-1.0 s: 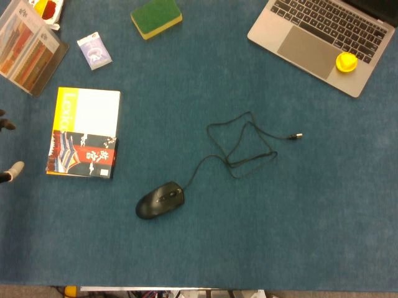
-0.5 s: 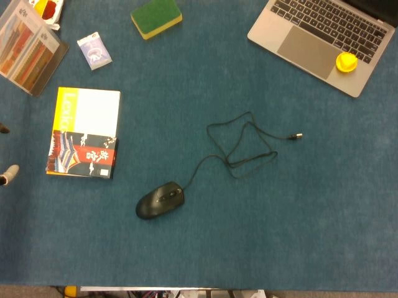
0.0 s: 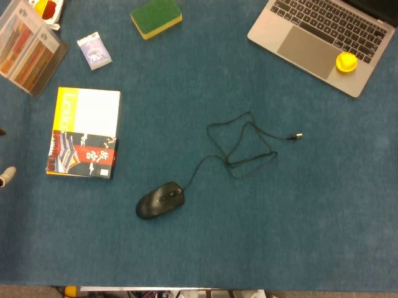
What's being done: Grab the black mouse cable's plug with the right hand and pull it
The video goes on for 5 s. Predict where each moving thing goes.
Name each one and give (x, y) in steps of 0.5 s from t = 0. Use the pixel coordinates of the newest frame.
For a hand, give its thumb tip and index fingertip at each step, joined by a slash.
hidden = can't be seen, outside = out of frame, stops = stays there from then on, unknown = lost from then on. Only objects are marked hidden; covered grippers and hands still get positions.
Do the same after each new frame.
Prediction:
left robot hand: (14, 169)/(6, 133) (12, 169)/(4, 135) (11, 171)/(3, 137) (9, 174)/(1, 140) (10, 177)/(1, 142) (9, 180)/(0, 145) (9, 180)/(0, 146) (8, 181)/(0, 146) (5, 183)/(0, 148) stops
right robot hand: outside outside (372, 143)/(365, 99) (340, 131)/(332, 107) (323, 135)/(313, 115) (316, 137)/(308, 126) (314, 140)/(307, 133) (309, 141)/(299, 126) (299, 143)/(288, 127) (297, 144)/(288, 132) (297, 142)/(290, 135)

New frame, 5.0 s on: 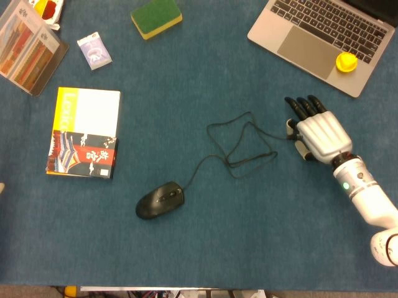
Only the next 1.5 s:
black mouse cable with USB plug: (240, 146) (241, 147) (241, 144) (235, 134)
left robot hand: (3, 184)/(0, 149) (3, 184)/(0, 148) (3, 181)/(0, 146) (7, 174)/(0, 139)
right robot hand: (297, 142)/(290, 135) (297, 140)/(293, 136) (300, 126)/(296, 123) (286, 102)/(283, 98)

